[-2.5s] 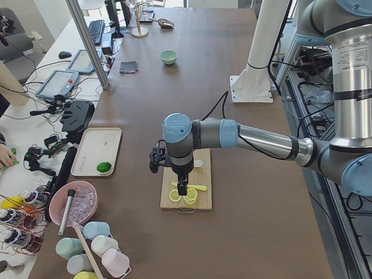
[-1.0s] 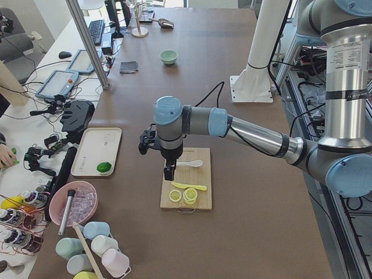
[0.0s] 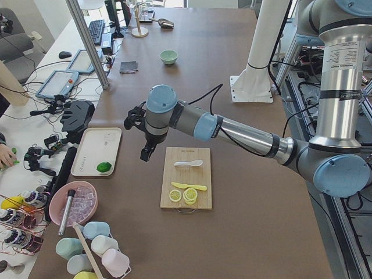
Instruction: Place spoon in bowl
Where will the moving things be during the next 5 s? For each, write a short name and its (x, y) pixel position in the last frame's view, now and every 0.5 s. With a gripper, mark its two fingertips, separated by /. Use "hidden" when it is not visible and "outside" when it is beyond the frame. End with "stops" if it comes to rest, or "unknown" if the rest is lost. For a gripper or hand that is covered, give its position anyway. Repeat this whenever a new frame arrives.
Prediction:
green bowl: (169, 57) (169, 57) (169, 57) (169, 57) (169, 57) (168, 57) (167, 59) (166, 61) (168, 67) (177, 78) (181, 85)
robot's left gripper: (147, 159)/(158, 141) (150, 154)/(160, 138) (154, 154)/(163, 138) (156, 156)/(166, 140) (156, 157)/(166, 140) (156, 157)/(166, 140) (156, 158)/(166, 142) stops
robot's right gripper: outside (188, 0)/outside (180, 22)/(183, 18) (176, 45)/(179, 42) (177, 51)/(179, 49) (174, 53)/(176, 51) (172, 54)/(174, 53) (171, 55)/(171, 55) (173, 63)/(173, 63) (185, 75)/(185, 75) (186, 80)/(187, 79)

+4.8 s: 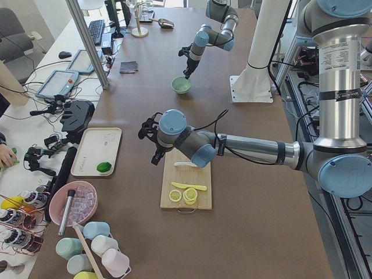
white spoon: (189, 163) (189, 163) (189, 163) (189, 163) (189, 163) (189, 161) (187, 150) (181, 126) (181, 101) (180, 84) (178, 87)
robot's left gripper: (157, 160)/(167, 144) (158, 161)/(167, 144) (168, 160)/(172, 143) (180, 166)/(182, 151) (182, 169)/(183, 158) (179, 168)/(180, 162) (179, 156)/(179, 154) (173, 126)/(173, 124) (175, 90)/(174, 88) (175, 85)/(174, 81) (178, 90)/(175, 76)
robot's right gripper: (187, 79)/(187, 79) (182, 78)/(186, 75) (173, 54)/(178, 48) (175, 30)/(177, 25) (183, 15)/(183, 11) (185, 11)/(185, 7) (185, 11)/(185, 7) (186, 11)/(186, 7) stops

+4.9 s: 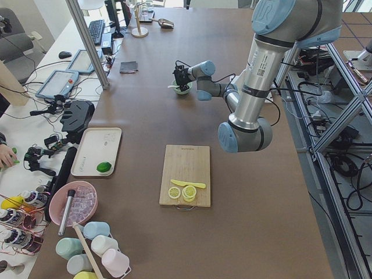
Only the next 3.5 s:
robot's left gripper: (177, 89)/(174, 75) (182, 108)/(181, 93) (176, 135)/(180, 120) (169, 155)/(177, 139) (171, 173)/(180, 156) (183, 198)/(190, 179) (193, 202)/(198, 182) (195, 203)/(200, 183)
robot's right gripper: (188, 12)/(188, 7) (188, 12)/(189, 8) (190, 12)/(190, 8) (190, 12)/(191, 8) (192, 12)/(193, 8) (193, 12)/(195, 8) (196, 12)/(198, 7) (196, 12)/(198, 7)

